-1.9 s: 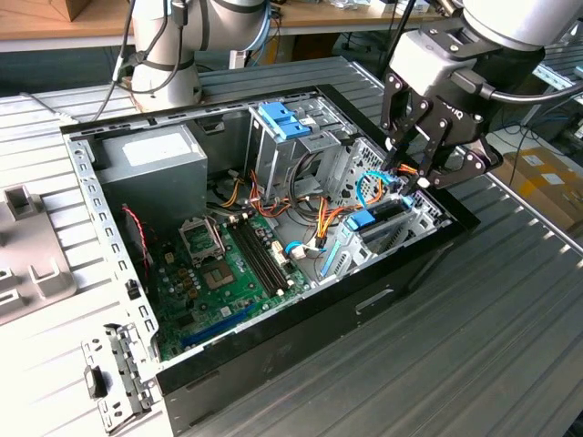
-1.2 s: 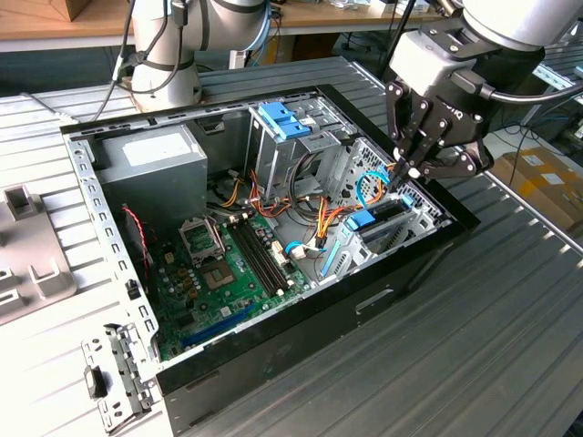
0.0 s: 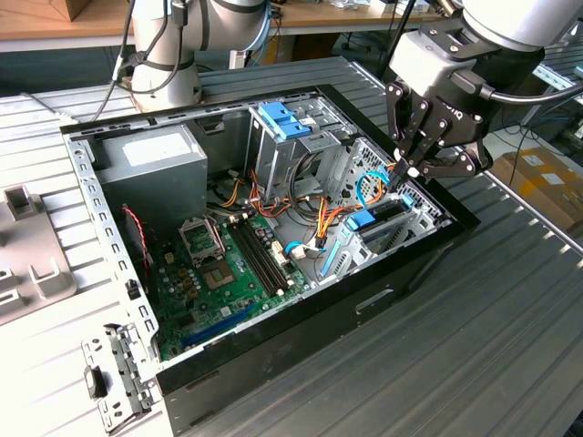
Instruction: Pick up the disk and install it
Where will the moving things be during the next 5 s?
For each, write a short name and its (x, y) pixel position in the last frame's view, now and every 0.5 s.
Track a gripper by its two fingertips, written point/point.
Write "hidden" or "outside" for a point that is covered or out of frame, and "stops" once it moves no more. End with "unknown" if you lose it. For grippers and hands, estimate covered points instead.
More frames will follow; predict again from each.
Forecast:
gripper: (407, 178)/(407, 179) (408, 178)/(409, 178) (410, 177)/(410, 177) (412, 176)/(413, 177) (415, 175)/(416, 175) (418, 174)/(418, 175) (420, 174)/(420, 174) (421, 173)/(421, 173) stops

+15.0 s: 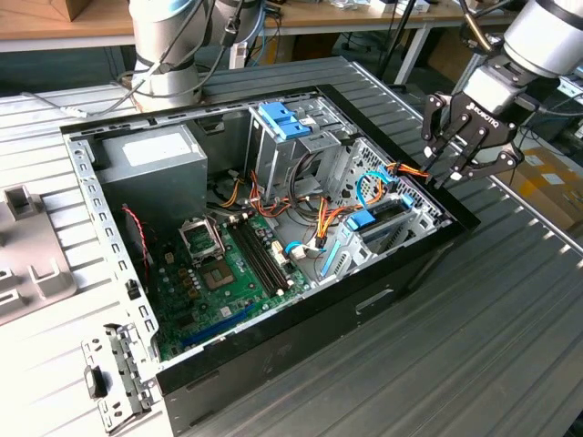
orange-wired SATA power cable: (407, 169) (407, 169) (408, 170) (408, 171) (408, 171) (406, 171) (401, 173) (391, 179) (384, 184) (381, 185) (379, 186)
gripper: (432, 167)/(446, 180) (432, 169)/(447, 181) (432, 169)/(447, 181) (434, 171)/(444, 179) (437, 173)/(441, 177) (436, 174)/(440, 177) (431, 176)/(435, 179) (423, 179)/(427, 182) (412, 185)/(416, 189) (408, 189)/(412, 192) (405, 191)/(408, 195)

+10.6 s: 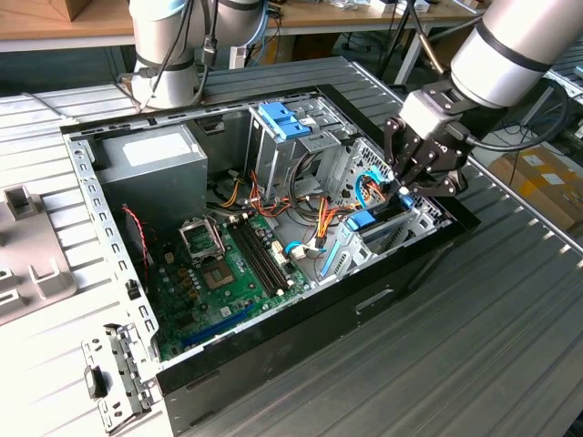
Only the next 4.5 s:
gripper: (398, 194)/(398, 194) (401, 190)/(402, 191) (408, 185)/(408, 185) (414, 179)/(414, 179) (414, 178)/(414, 179) (414, 178)/(414, 179) (414, 178)/(415, 179) (409, 173)/(419, 184) (407, 169)/(423, 186) (401, 171)/(417, 188)

